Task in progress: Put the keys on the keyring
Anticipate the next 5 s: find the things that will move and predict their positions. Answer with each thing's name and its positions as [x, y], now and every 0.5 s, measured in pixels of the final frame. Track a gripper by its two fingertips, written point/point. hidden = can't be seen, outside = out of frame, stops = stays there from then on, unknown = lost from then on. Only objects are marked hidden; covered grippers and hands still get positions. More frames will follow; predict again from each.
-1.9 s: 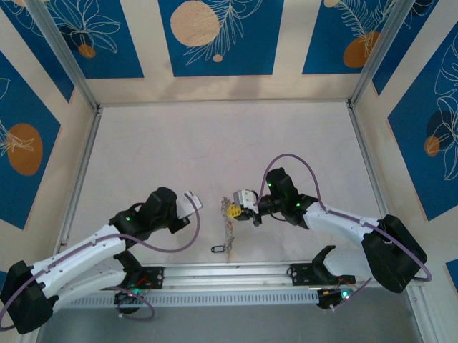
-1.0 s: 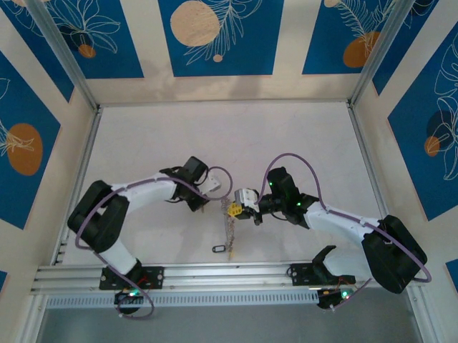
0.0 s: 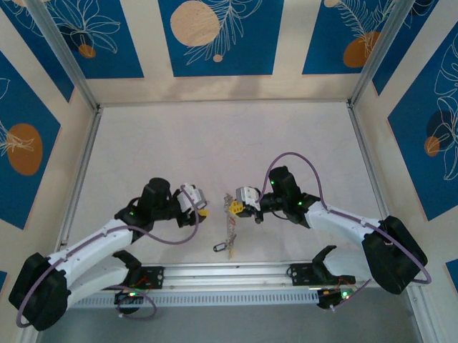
robot's left gripper: [202, 198]/[207, 211] [221, 208]/[222, 219] [228, 208]/[228, 214] [226, 211]/[226, 211] [222, 212]/[222, 212] [222, 213]/[222, 213] [224, 212]/[224, 212] [221, 208]/[221, 216] [223, 209]/[223, 218] [226, 211]/[226, 218] [224, 215]/[224, 215]

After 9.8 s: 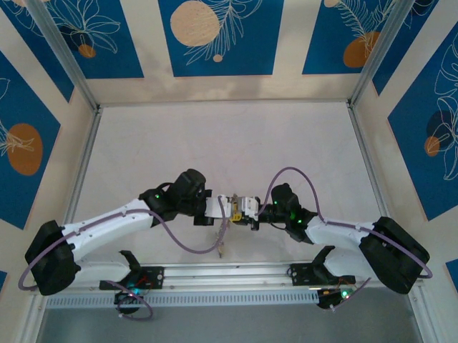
large metal keyring with attached keys: [226, 224] [226, 223] [231, 216] [233, 216] [235, 215] [235, 215] [236, 215] [236, 215] [236, 215] [235, 219] [233, 224]
robot's left gripper: [226, 212]/[226, 212] [226, 202]/[227, 218] [187, 177]/[203, 187] [197, 190]/[206, 192] [207, 194]/[215, 200] [204, 196]/[211, 203] [206, 200]/[210, 204] [205, 199]/[207, 201] [206, 199]/[206, 199] [215, 208]/[215, 208] [223, 212]/[223, 212]
robot's right gripper: [227, 215]/[228, 210] [228, 211]/[228, 211] [233, 205]/[233, 204] [236, 204]/[236, 204] [238, 204]/[238, 203] [239, 203]/[239, 202] [240, 202]/[240, 202] [240, 202]/[240, 201] [240, 203]/[240, 202] [238, 211]/[238, 210] [232, 218]/[232, 218]

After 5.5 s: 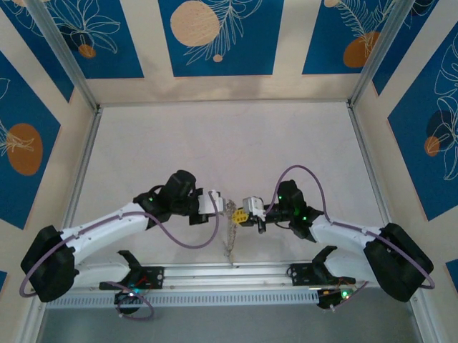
large metal keyring with attached keys: [231, 229] [235, 220] [237, 217] stops
key with black tag: hidden [197, 225] [203, 221] stops
robot's left gripper: [220, 209]/[220, 209] [200, 215]/[200, 215] [210, 211]/[211, 213] [207, 204]/[210, 212] [207, 208]/[211, 218] [207, 207]/[212, 215] [209, 209]/[212, 214] [210, 212]/[212, 215] [209, 212]/[211, 215] stops
robot's right gripper: [232, 218]/[232, 217] [238, 208]/[238, 207] [240, 206]/[240, 205] stops

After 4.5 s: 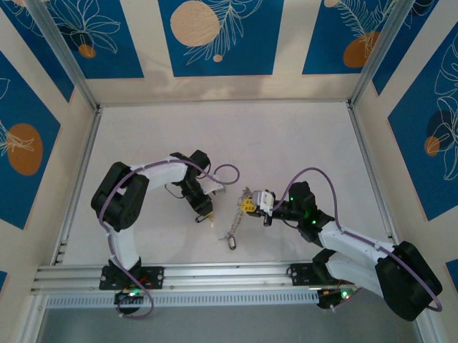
robot's left gripper: [206, 211]/[208, 214] [207, 213]/[209, 214] [209, 211]/[210, 213] [206, 210]/[209, 215] [202, 215]/[204, 223] [207, 215]/[206, 223] [207, 213]/[207, 218] [207, 215]/[207, 216] [208, 215]/[208, 216] [207, 214]/[207, 214] [215, 207]/[215, 207]

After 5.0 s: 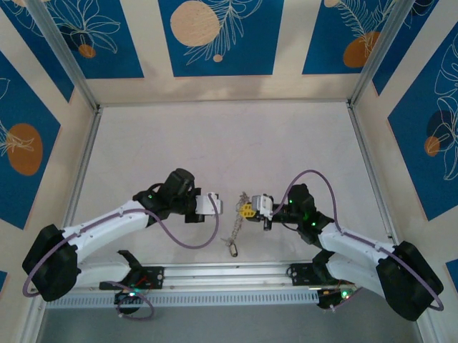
robot's left gripper: [215, 207]/[215, 207] [226, 207]/[226, 207] [231, 208]/[231, 208] [234, 211]/[234, 211] [234, 212]/[234, 212] [234, 213]/[234, 213] [234, 214]/[234, 214] [233, 215]/[233, 215] [233, 217]/[232, 220] [228, 211]/[227, 220] [229, 203]/[230, 211]

